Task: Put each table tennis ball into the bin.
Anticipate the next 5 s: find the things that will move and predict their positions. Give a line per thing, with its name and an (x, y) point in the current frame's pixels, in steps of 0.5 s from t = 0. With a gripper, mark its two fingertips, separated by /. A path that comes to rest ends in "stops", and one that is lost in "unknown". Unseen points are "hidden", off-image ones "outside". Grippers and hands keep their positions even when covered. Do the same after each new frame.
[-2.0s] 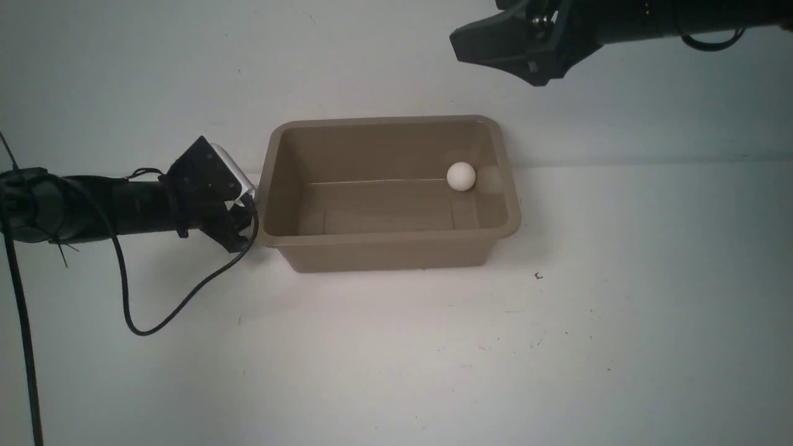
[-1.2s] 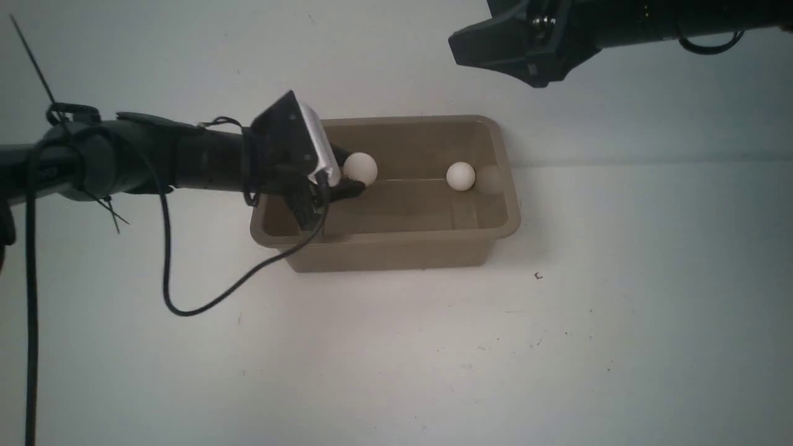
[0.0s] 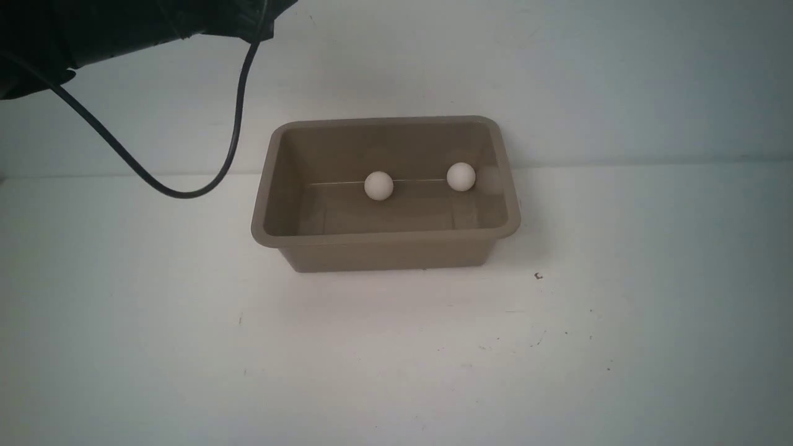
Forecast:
white table tennis ball: (379, 186) (375, 185) (372, 185) (368, 185) stops
robot's right gripper: outside outside outside outside (760, 401)/outside (760, 432)/outside outside stops

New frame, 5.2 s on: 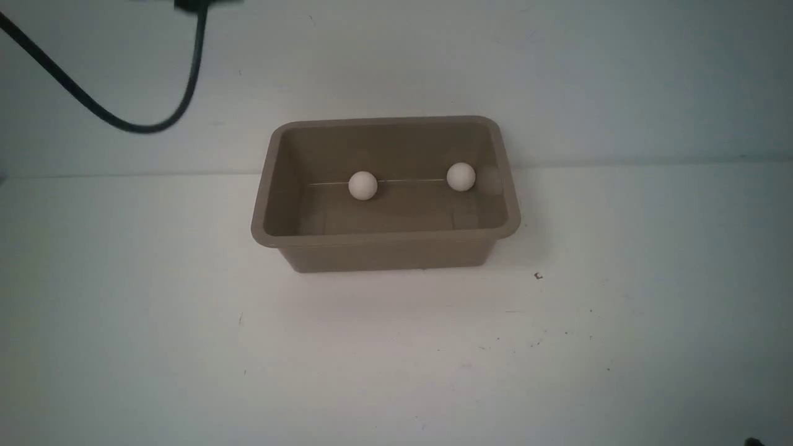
robot's left gripper: outside (92, 143)/(147, 160) outside/(66, 396) (28, 444)/outside outside outside stops

